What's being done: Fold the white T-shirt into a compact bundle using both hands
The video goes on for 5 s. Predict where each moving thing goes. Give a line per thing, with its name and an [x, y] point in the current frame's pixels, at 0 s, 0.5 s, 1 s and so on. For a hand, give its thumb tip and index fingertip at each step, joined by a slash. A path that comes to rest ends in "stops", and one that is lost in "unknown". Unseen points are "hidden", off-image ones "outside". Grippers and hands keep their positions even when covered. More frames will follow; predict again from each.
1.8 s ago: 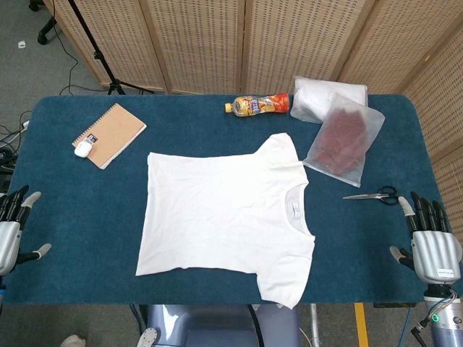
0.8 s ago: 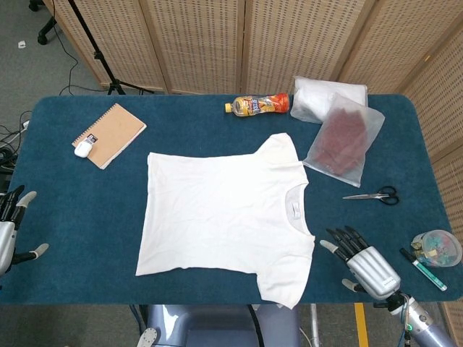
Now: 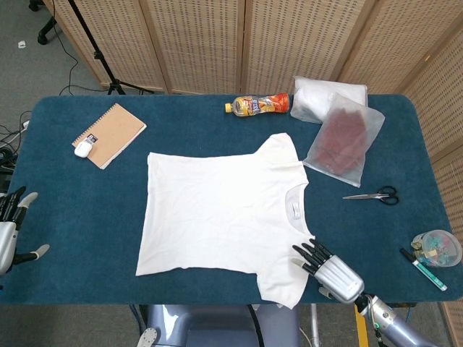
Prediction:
left robot hand: [48, 246]/[38, 193] [49, 246]/[38, 193] [49, 246]/[38, 193] [67, 251]/[64, 203] [104, 268]/[110, 232] [131, 279]/[141, 250] [139, 276]/[148, 251] [141, 269]/[148, 255] [143, 266]/[146, 261] [140, 262]/[144, 259] [130, 268]/[135, 266]
right robot hand: [320, 289]/[292, 260] [305, 288]/[277, 259] [297, 282]/[278, 262] [296, 279]/[284, 267] [298, 275]/[287, 265] [301, 271]/[290, 263] [303, 268]/[292, 262] [306, 265]/[294, 260] [308, 263]/[296, 257] [309, 265]/[298, 259] [304, 283]/[293, 276]

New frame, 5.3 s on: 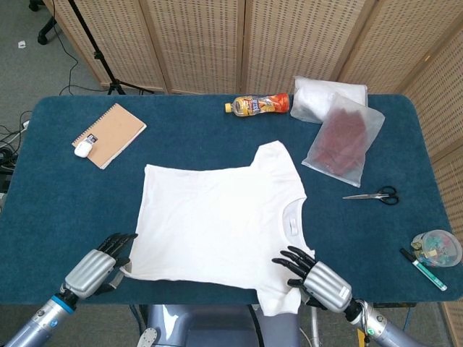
white T-shirt: [226, 226] [223, 241] [223, 239] [225, 220] [225, 214] [225, 212] stops
left robot hand: [124, 273]/[130, 271] [121, 287]/[127, 287] [123, 274]/[128, 274] [131, 230]/[136, 229] [141, 196]/[146, 193] [142, 192]/[146, 187] [141, 200]/[143, 184] [133, 192]/[132, 154] [120, 190]/[118, 150] [110, 189]/[108, 149] [110, 192]/[110, 151]
right robot hand: [301, 294]/[289, 288] [300, 307]/[288, 301] [302, 288]/[290, 282] [304, 233]/[294, 222] [296, 197]/[287, 187] [287, 188]/[279, 177] [282, 187]/[275, 175] [279, 181]/[273, 170] [276, 172]/[270, 160] [277, 173]/[270, 142] [284, 169]/[277, 125]

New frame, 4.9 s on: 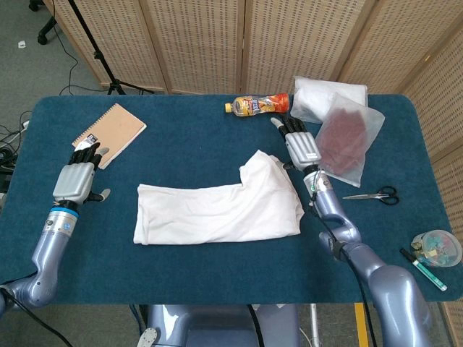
white T-shirt: [225, 208] [225, 208] [225, 208] [225, 208] [225, 208] [225, 208] [208, 203] [137, 197] [136, 197] [152, 195] [165, 194]
left robot hand: [109, 190]/[108, 149] [122, 200]/[125, 161] [142, 201]/[144, 166] [145, 200]/[146, 176] [145, 197]/[145, 184] [143, 199]/[143, 190] [116, 191]/[116, 182] [41, 186]/[41, 177] [64, 184]/[66, 176] [124, 179]/[127, 170] [174, 179]/[176, 170]
right robot hand: [279, 163]/[272, 119] [319, 209]/[310, 161] [346, 245]/[338, 196] [347, 243]/[339, 195] [347, 243]/[339, 194] [347, 242]/[339, 194] [346, 242]/[339, 194] [343, 244]/[334, 196] [343, 242]/[335, 195] [346, 240]/[339, 192] [349, 239]/[344, 189]

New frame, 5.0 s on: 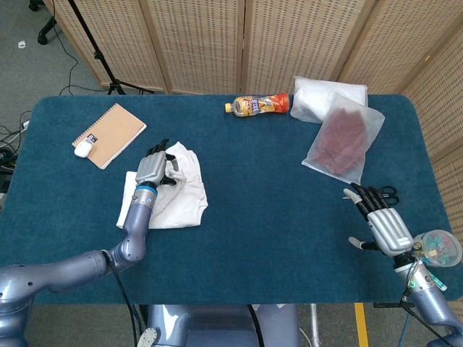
left robot hand: [174, 179]/[176, 170] [183, 181]/[182, 164] [156, 191]/[161, 148] [137, 197]/[143, 167] [142, 199]/[149, 178] [146, 196]/[152, 183] [164, 202]/[170, 196] [187, 212]/[195, 193] [195, 214]/[206, 173] [191, 213]/[200, 173] [205, 217]/[216, 177]

